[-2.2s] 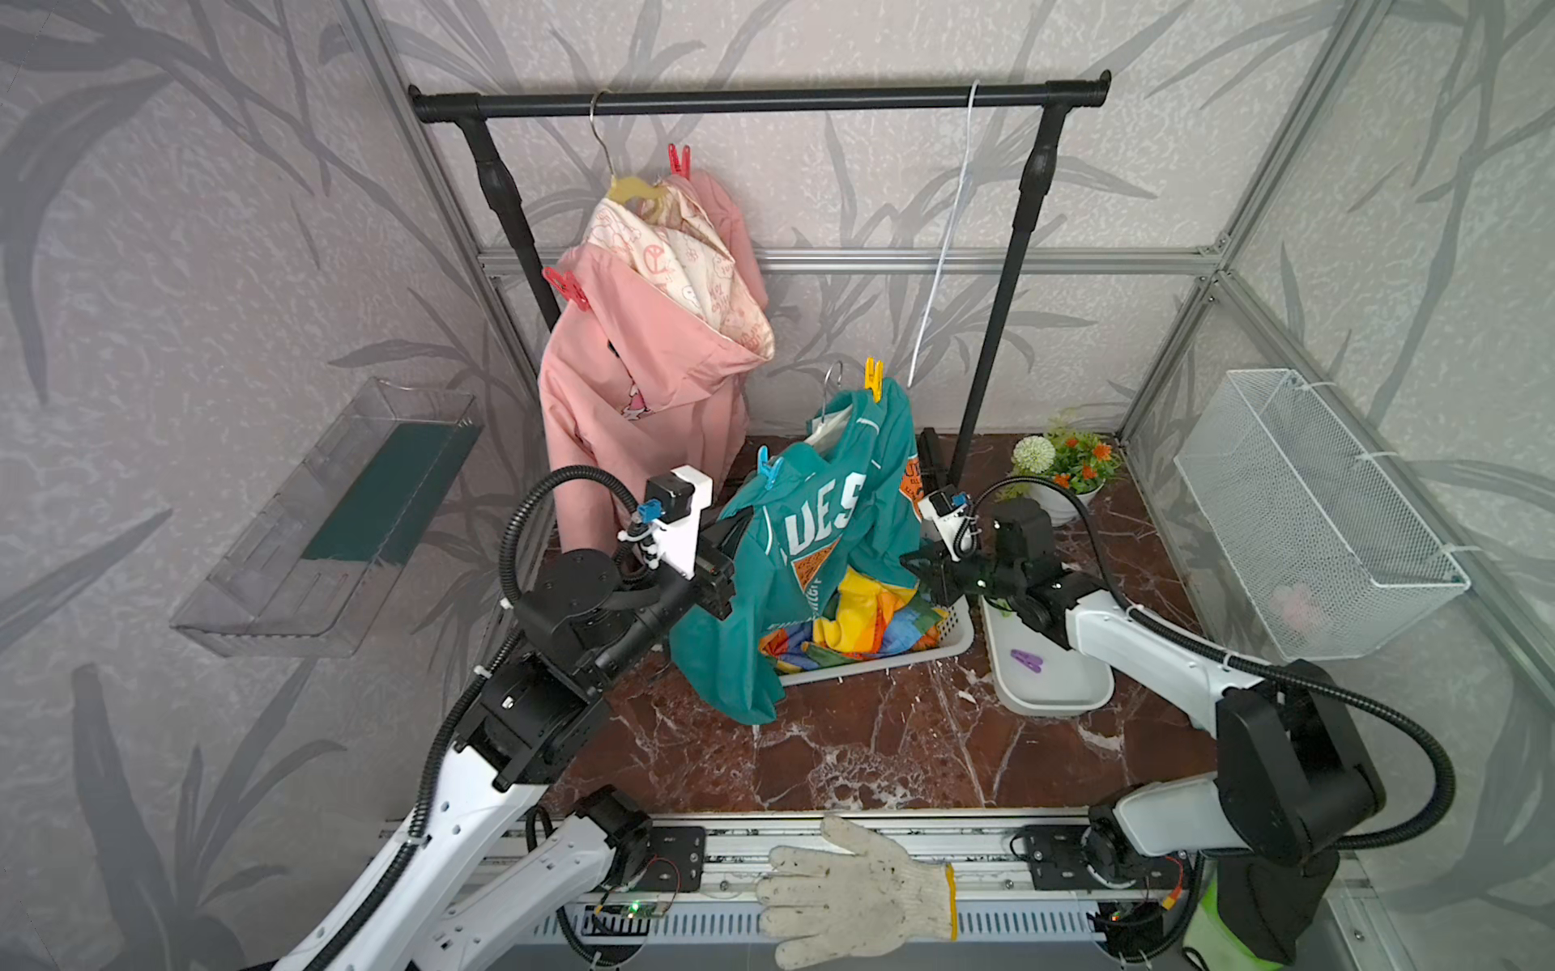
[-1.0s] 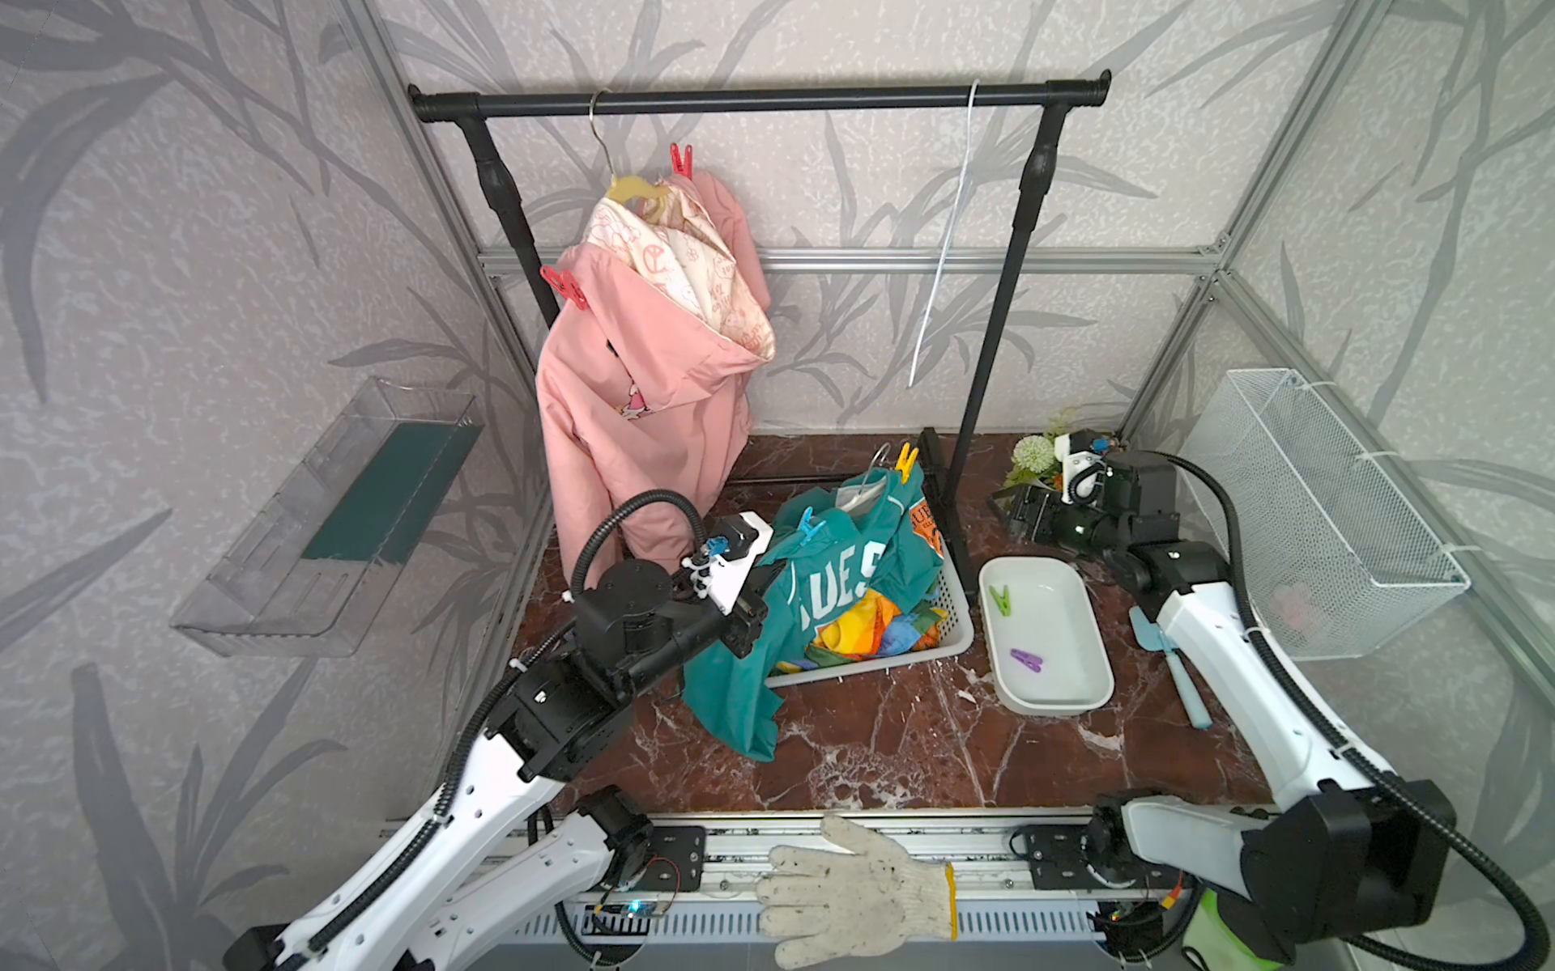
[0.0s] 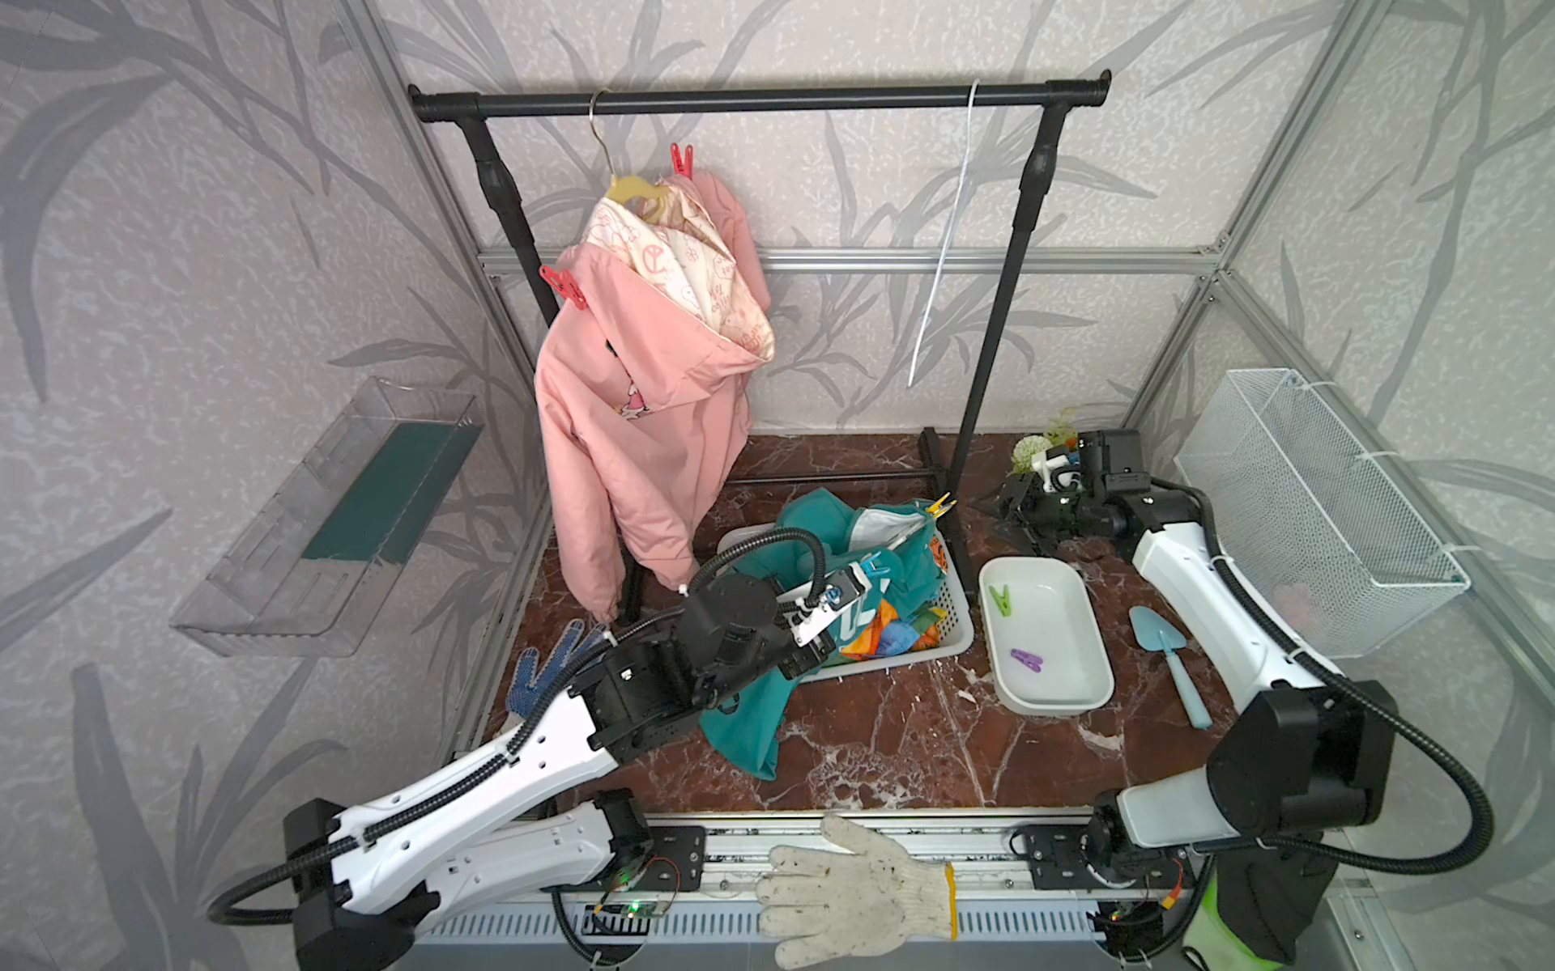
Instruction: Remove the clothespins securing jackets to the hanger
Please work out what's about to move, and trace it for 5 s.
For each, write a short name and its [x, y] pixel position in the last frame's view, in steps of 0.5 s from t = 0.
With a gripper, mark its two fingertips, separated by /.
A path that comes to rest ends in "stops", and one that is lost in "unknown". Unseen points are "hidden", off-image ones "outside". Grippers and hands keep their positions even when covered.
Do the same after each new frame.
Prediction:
yellow clothespin: [940, 507] [945, 519] [949, 527] [950, 529] [950, 529] [980, 550] [1016, 579] [1018, 605] [1011, 621] stops
left gripper: [855, 600]/[863, 609] [876, 605]/[882, 614] [888, 608]/[893, 618] stops
right gripper: [977, 502]/[994, 527] [967, 502]/[984, 528] [958, 507]/[973, 533] [952, 514]/[965, 536] [951, 521]/[959, 533] [984, 543]/[988, 553] [1020, 571]/[1026, 581] [1018, 596]/[1027, 607] [1014, 580]/[1037, 608] [1010, 560]/[1032, 591] [975, 558]/[995, 593]

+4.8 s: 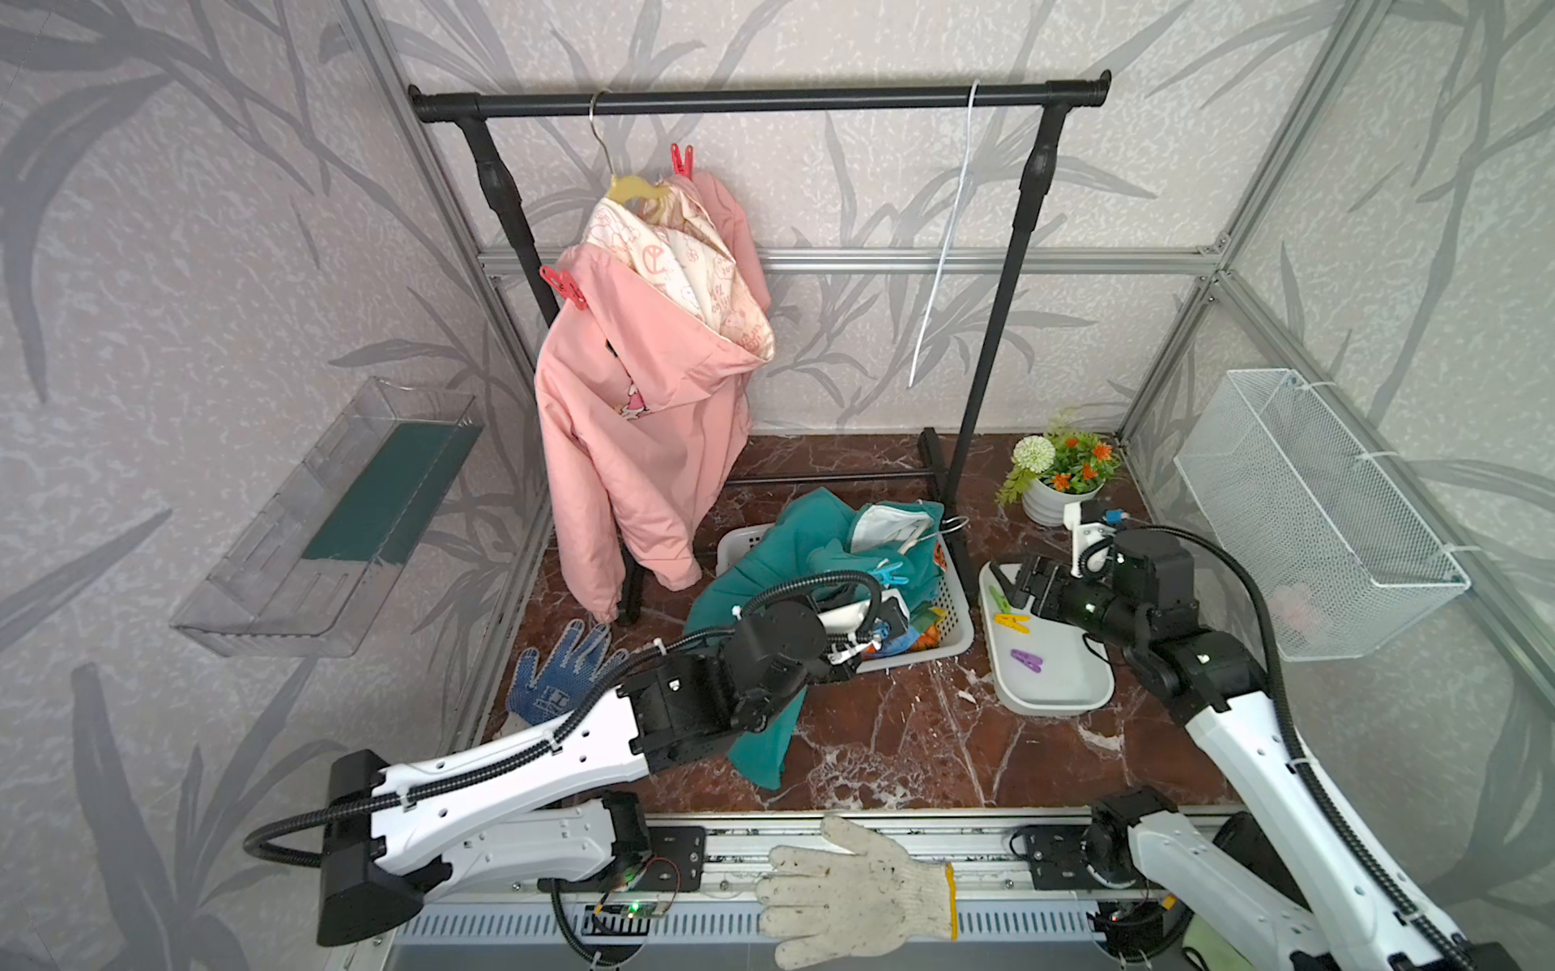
teal jacket: [809, 602] [809, 602] [809, 602] [811, 601] [813, 600] [814, 600] [815, 598] [818, 595] [821, 593] [829, 588] [839, 582]
cream hanger: [897, 551] [902, 549] [909, 549] [910, 549] [913, 549] [914, 549] [910, 545] [903, 536] [895, 528] [893, 506] [892, 482]
blue clothespin: [889, 573] [901, 569] [911, 570] [913, 570] [917, 570] [928, 568] [948, 582] [974, 616] [1000, 651] hidden hidden
left gripper: [892, 604]/[897, 614] [907, 603]/[912, 612] [916, 604]/[921, 614] [918, 604]/[923, 614] [922, 604]/[927, 614] [923, 604]/[928, 614] [919, 596]/[924, 605] [908, 577]/[916, 585] [898, 558]/[907, 566] [887, 536]/[897, 543] [877, 514]/[887, 521]
right gripper: [989, 566]/[1011, 602] [960, 550]/[978, 583] [915, 557]/[932, 585] [907, 562]/[923, 584] [908, 565]/[918, 579] [922, 559]/[930, 571] [944, 560]/[953, 575] [967, 574]/[980, 596] [991, 588]/[1007, 616] [915, 632]/[934, 658] [831, 676]/[850, 697]

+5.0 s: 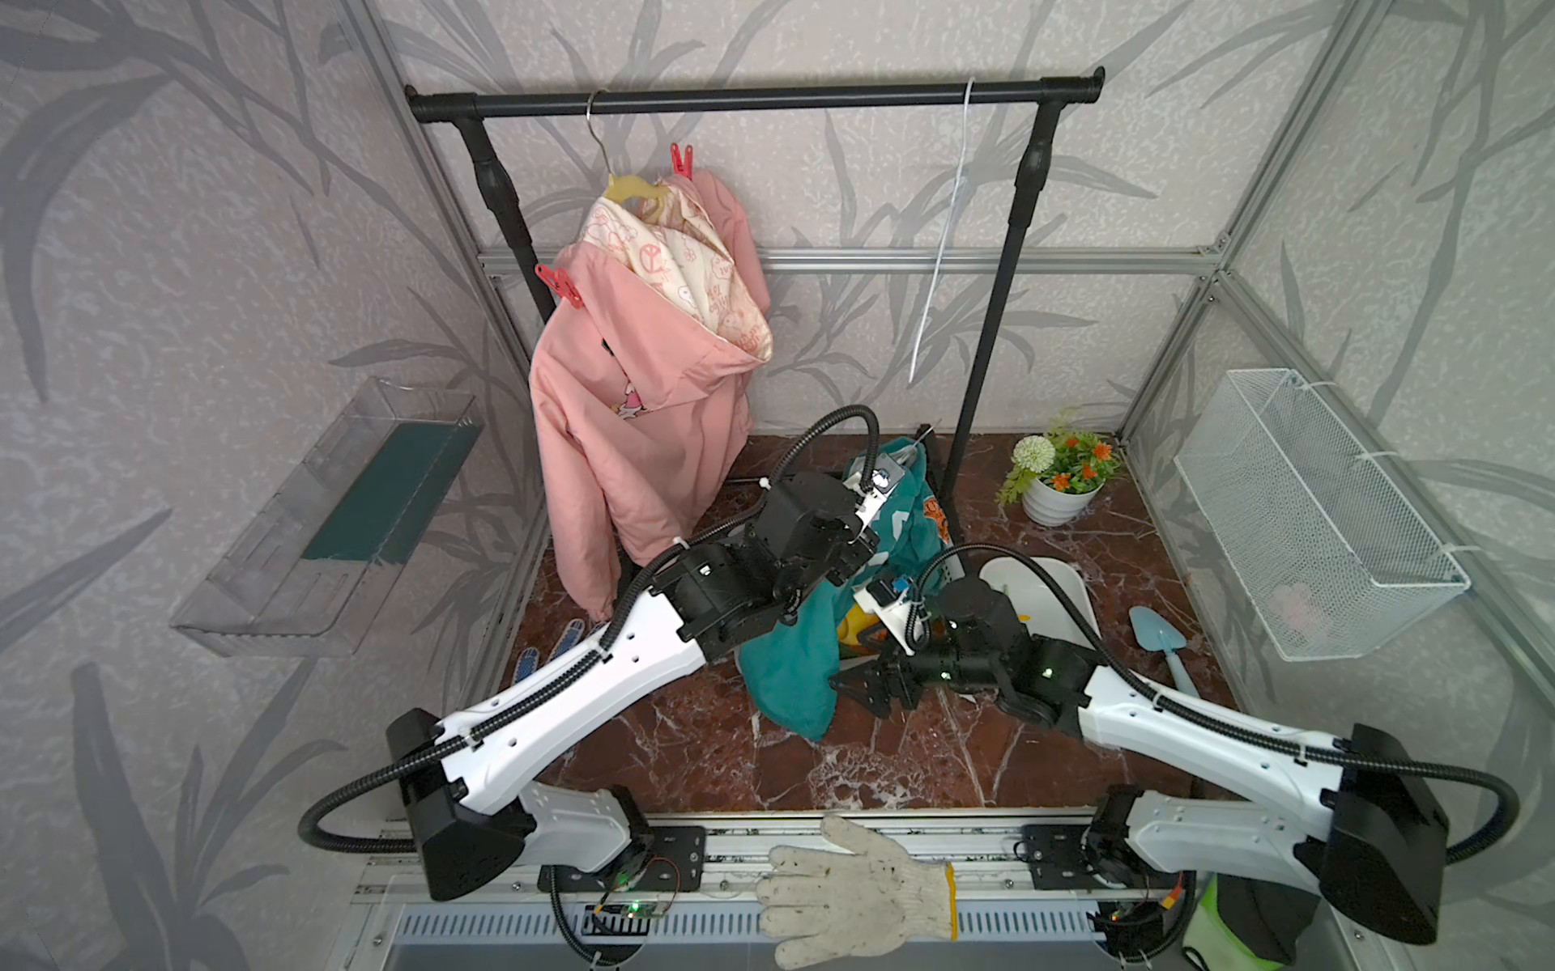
teal jacket: [838, 583] [847, 574] [857, 563] [867, 545] [868, 543] [872, 549] stops
cream hanger: [892, 483] [899, 473] [906, 462] [910, 447] [901, 453] [877, 481] [867, 491] [865, 496] stops
left gripper: [877, 515]/[887, 522] [879, 508]/[888, 515] [880, 500]/[890, 507] [881, 492]/[890, 500] [868, 510]/[878, 517] [839, 553]/[848, 560] [820, 573]/[830, 580] [814, 583]/[824, 591] [815, 587]/[825, 594] stops
right gripper: [831, 677]/[850, 699] [831, 653]/[848, 671] [841, 623]/[854, 637] [877, 579]/[887, 591] [878, 577]/[887, 589] [881, 595]/[891, 608] [895, 587]/[905, 603] [915, 541]/[925, 563] [899, 517]/[910, 538] [884, 493]/[895, 513] [886, 476]/[895, 492]

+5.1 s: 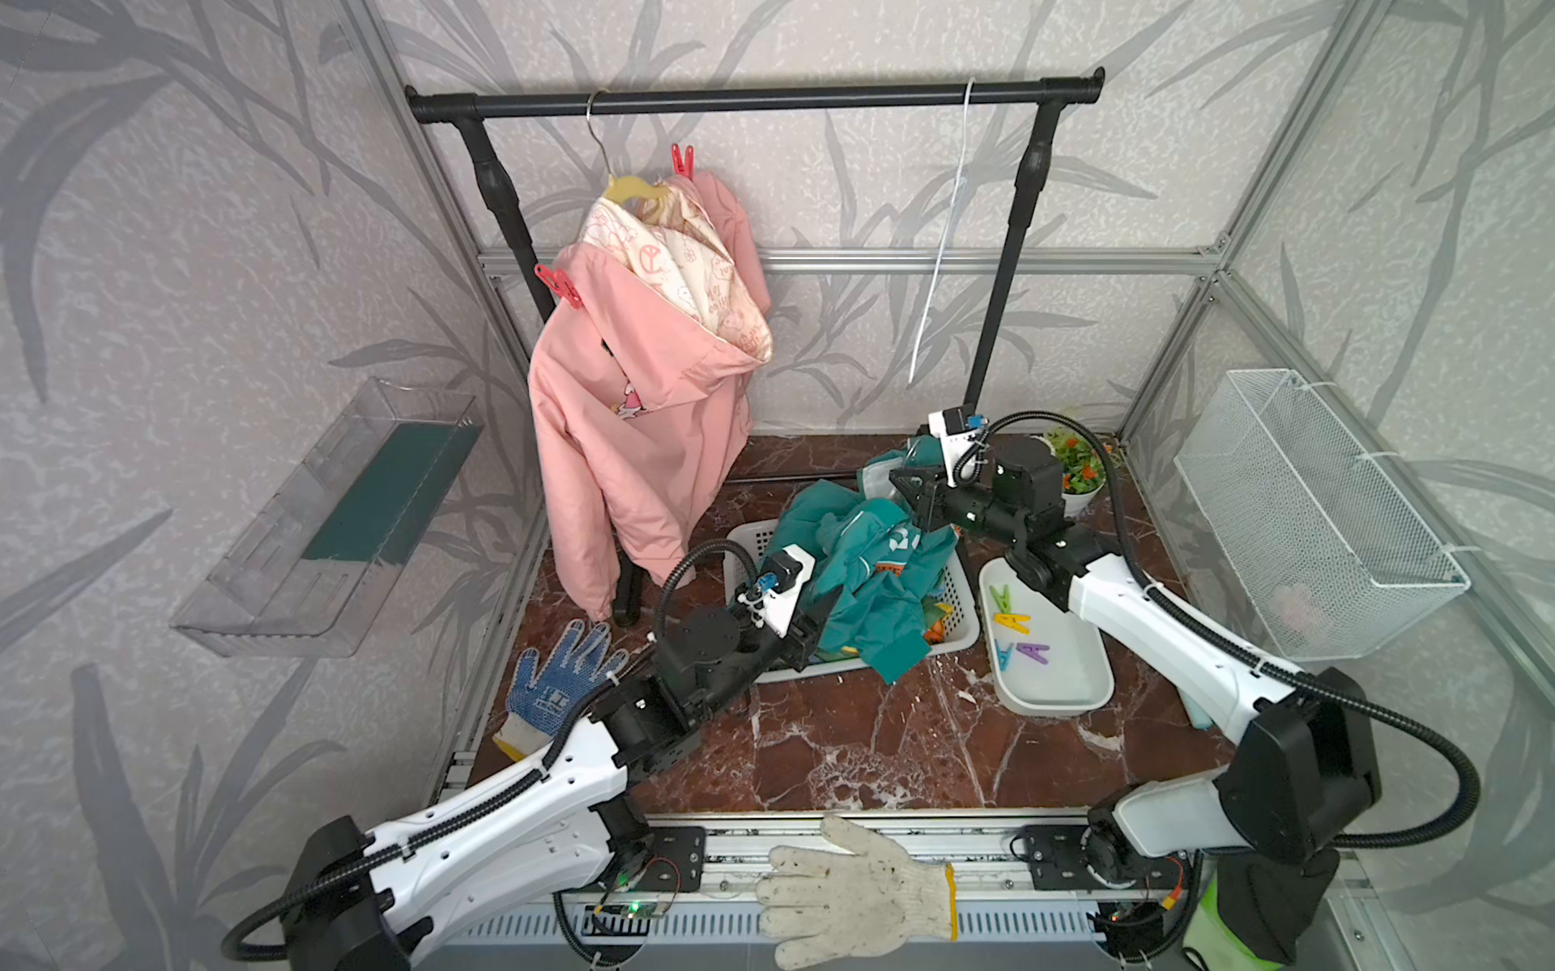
left gripper: [812, 585]/[838, 597] [812, 566]/[841, 580] [821, 578]/[845, 592] [790, 581]/[813, 594] [775, 587]/[795, 601] [781, 587]/[807, 599] [795, 568]/[824, 580] [818, 563]/[842, 578] [809, 563]/[827, 578] [807, 553]/[821, 563] [793, 524]/[817, 536]
right gripper: [889, 473]/[897, 488] [892, 473]/[899, 485] [894, 469]/[901, 481] [903, 467]/[910, 479] [914, 465]/[921, 477] [918, 464]/[926, 476] [918, 464]/[926, 476] [917, 462]/[924, 474] [914, 457]/[921, 469] [909, 452]/[916, 464] [902, 449]/[909, 461]

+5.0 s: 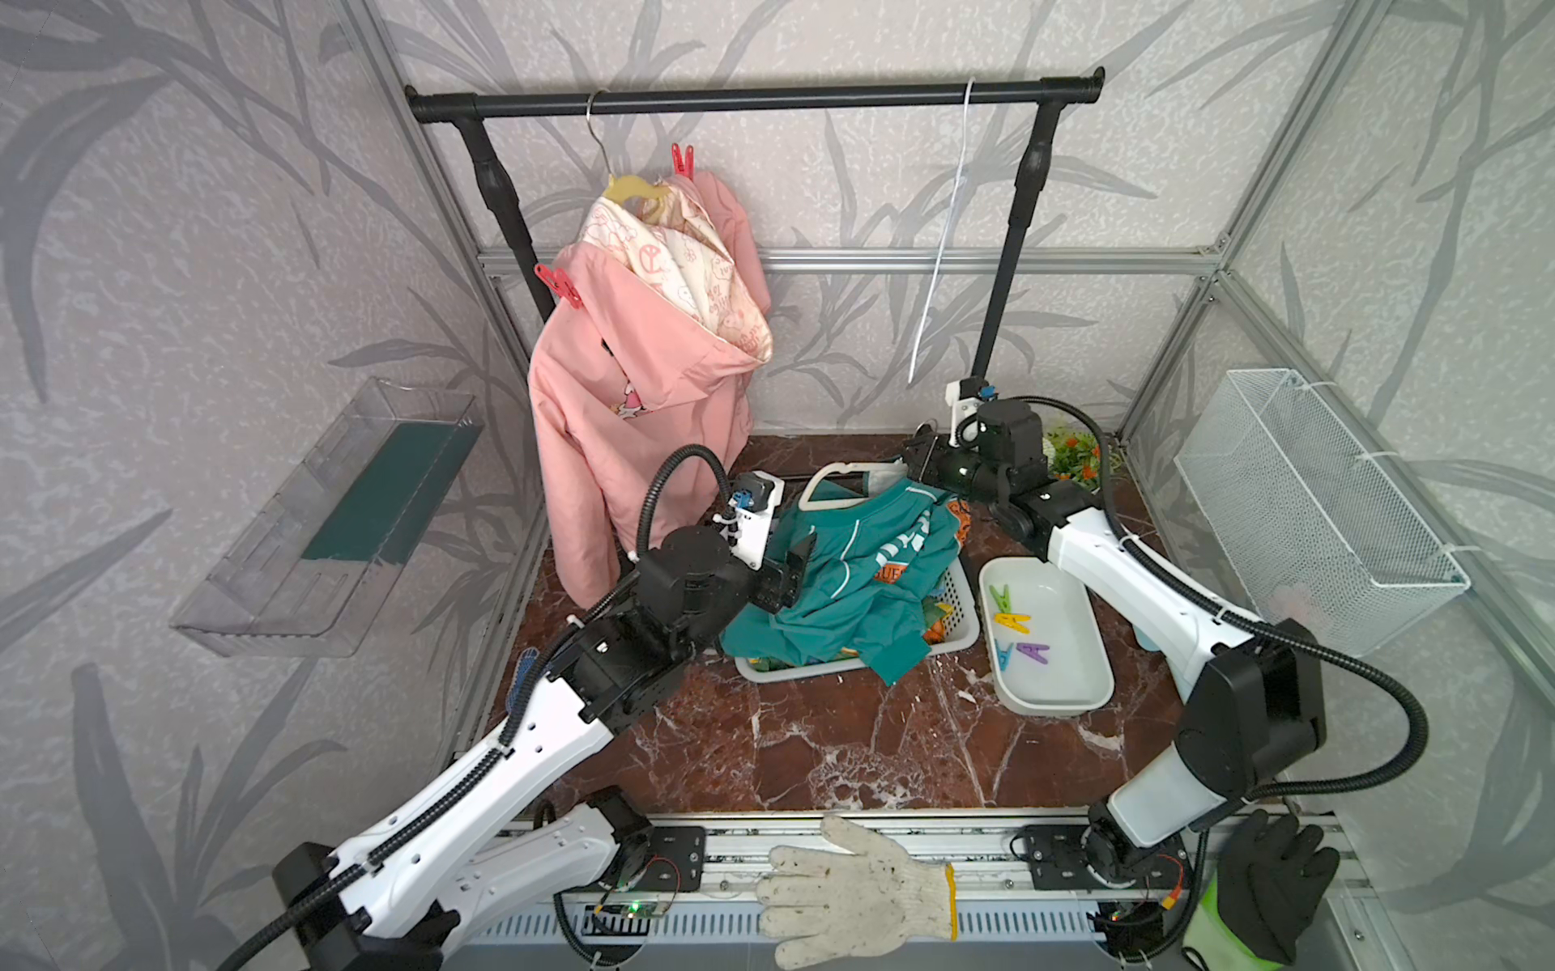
cream hanger: [860, 483] [853, 473] [843, 461] [841, 468] [833, 472] [826, 475] [817, 452] [807, 430] [794, 414] [759, 345] [789, 260]
left gripper: [792, 522]/[816, 534] [781, 493]/[806, 504] [777, 475]/[801, 485] [774, 480]/[791, 490] [764, 486]/[779, 496] [757, 489]/[772, 496] [745, 473]/[760, 479] [733, 457]/[747, 462] [714, 458]/[731, 460] [684, 411]/[703, 411] [728, 335]/[745, 332]
right gripper: [901, 449]/[909, 461] [888, 439]/[895, 451] [868, 426]/[876, 438] [864, 430]/[871, 443] [859, 437]/[868, 453] [860, 447]/[872, 469] [870, 447]/[882, 470] [879, 447]/[891, 471] [887, 463]/[902, 490] [893, 477]/[907, 501] [899, 486]/[911, 510]

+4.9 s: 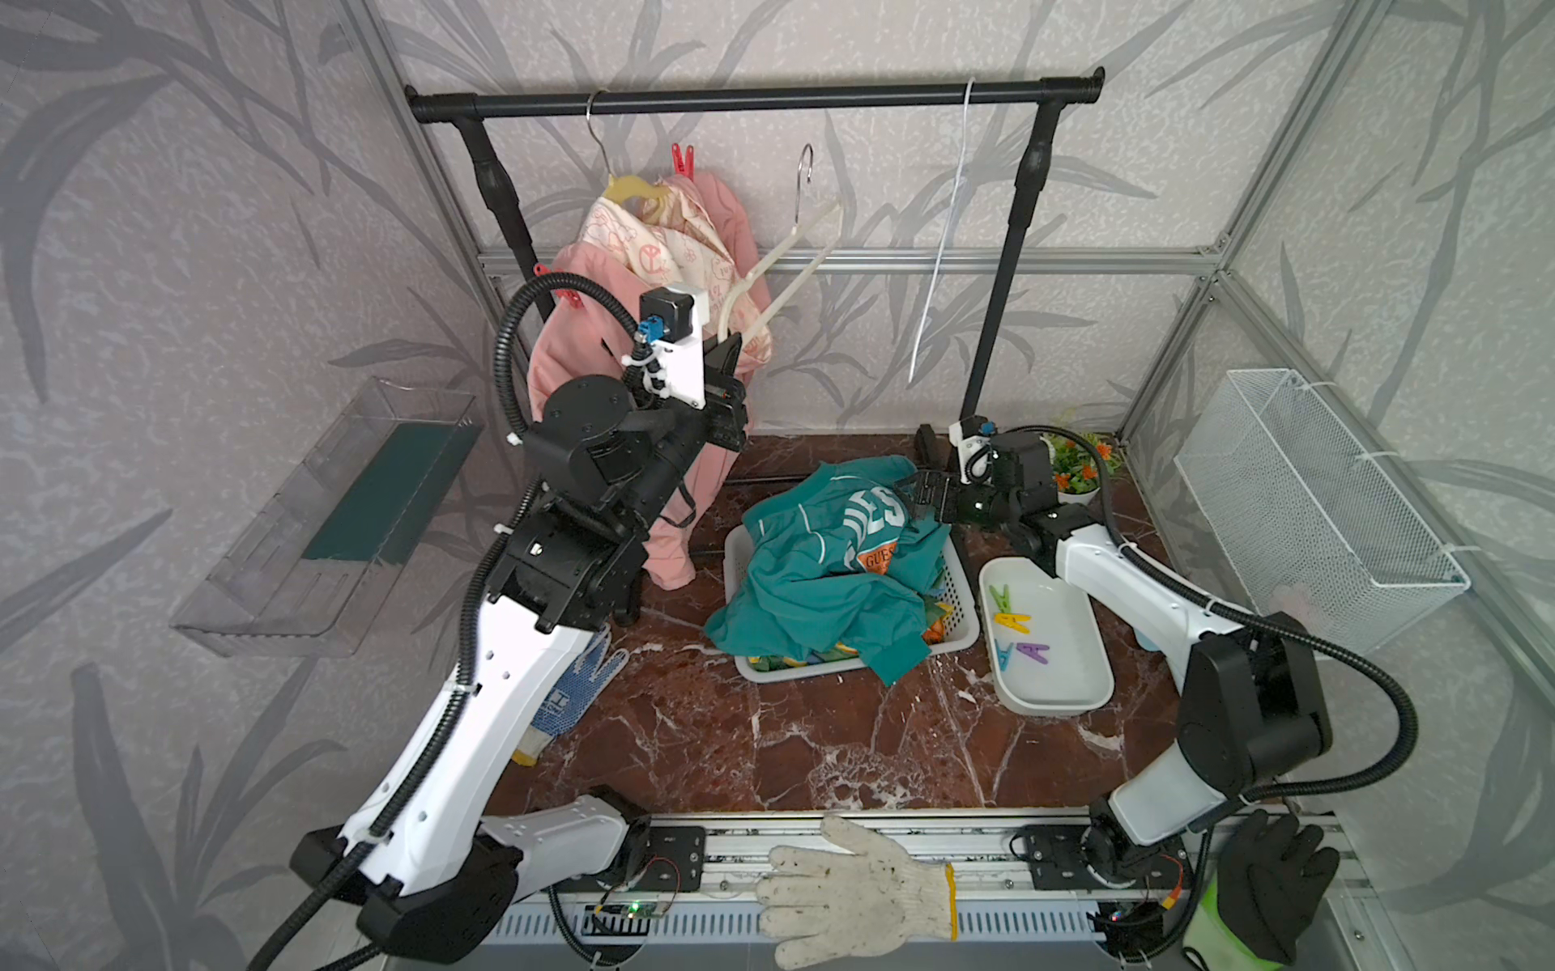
cream hanger: [780, 269] [842, 206] [854, 186] [865, 196] [873, 211] [875, 214] stops
left gripper: [722, 340]/[739, 337] [767, 301]/[786, 298] [796, 267]/[810, 265] [808, 269]/[821, 267] [810, 313]/[839, 307] [780, 433]/[806, 420] [763, 519]/[789, 524] [773, 563]/[798, 570] [780, 599]/[804, 603] [800, 592]/[822, 597] [802, 592]/[824, 597]
right gripper: [899, 485]/[911, 510] [901, 488]/[914, 513] [902, 490]/[914, 515] [909, 490]/[921, 515] [911, 487]/[923, 511] [901, 473]/[913, 497] [889, 481]/[903, 501] [885, 512]/[898, 532] [880, 581]/[893, 601] [886, 616]/[899, 638] [884, 612]/[897, 634]

